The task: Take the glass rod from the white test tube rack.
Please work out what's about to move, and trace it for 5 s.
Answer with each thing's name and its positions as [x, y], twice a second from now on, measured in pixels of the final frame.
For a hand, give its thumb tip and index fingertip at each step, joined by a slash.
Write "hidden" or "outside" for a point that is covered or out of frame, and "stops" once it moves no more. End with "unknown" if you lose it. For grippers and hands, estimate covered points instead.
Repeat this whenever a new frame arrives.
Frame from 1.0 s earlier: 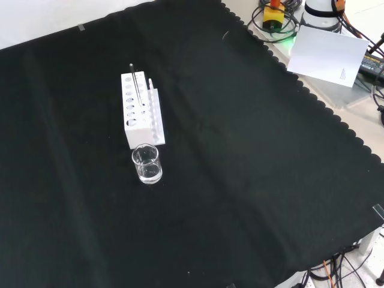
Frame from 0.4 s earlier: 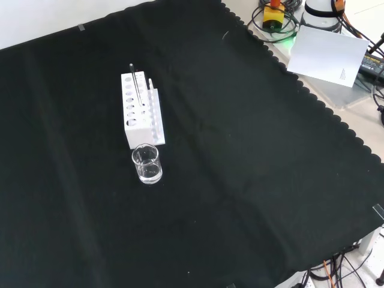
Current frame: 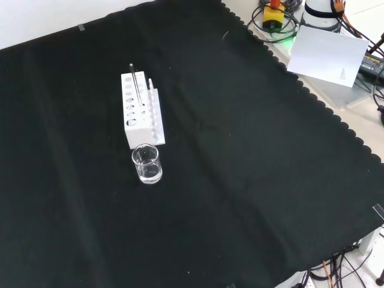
white five-fingered robot hand: outside outside outside outside outside outside [148, 29]/[109, 24] [145, 39]/[110, 37] [144, 48]/[112, 48] [142, 57]/[114, 58] [142, 65]/[116, 68]

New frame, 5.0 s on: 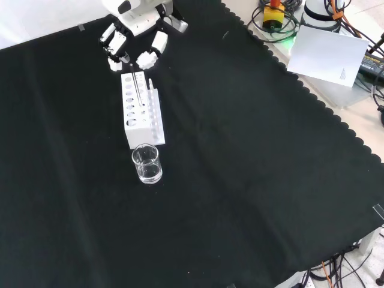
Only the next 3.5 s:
clear glass rod: [139, 97] [139, 97] [139, 97] [139, 97] [139, 97] [141, 97] [143, 84] [145, 71]
white five-fingered robot hand: [142, 65]/[116, 68] [140, 68]/[116, 71] [139, 72]/[115, 75] [140, 73]/[116, 74] [142, 73]/[124, 75] [143, 74]/[134, 73] [148, 58]/[140, 55] [153, 41]/[146, 37]

